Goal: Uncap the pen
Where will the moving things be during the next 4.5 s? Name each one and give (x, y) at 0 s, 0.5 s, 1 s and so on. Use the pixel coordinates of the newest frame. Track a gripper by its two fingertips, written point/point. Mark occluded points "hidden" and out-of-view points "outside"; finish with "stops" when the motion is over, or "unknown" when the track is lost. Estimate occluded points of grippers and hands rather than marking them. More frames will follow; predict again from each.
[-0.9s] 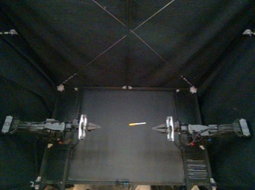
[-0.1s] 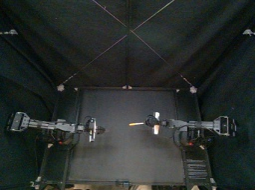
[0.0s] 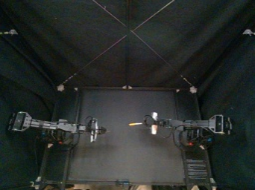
orange pen cap: (132, 125) (132, 125) (132, 125) (129, 125) (125, 125) (123, 126) (121, 127) (119, 127) (115, 126) (113, 126)
white pen body: (139, 124) (139, 124) (139, 124) (135, 124) (132, 125) (130, 126) stops
left gripper: (110, 131)/(110, 132) (108, 130)/(108, 132) (108, 130)/(108, 132) (111, 128)/(111, 132) (113, 125)/(113, 131) (116, 123)/(116, 131) (119, 123)/(120, 130) (119, 124)/(119, 129) (116, 125)/(116, 128) (114, 125)/(114, 127)
right gripper: (142, 122)/(142, 126) (138, 122)/(138, 128) (140, 123)/(140, 125) (136, 123)/(136, 126) (133, 124)/(133, 126) (131, 125)/(131, 127) (129, 126)/(129, 128) (130, 126)/(130, 128) stops

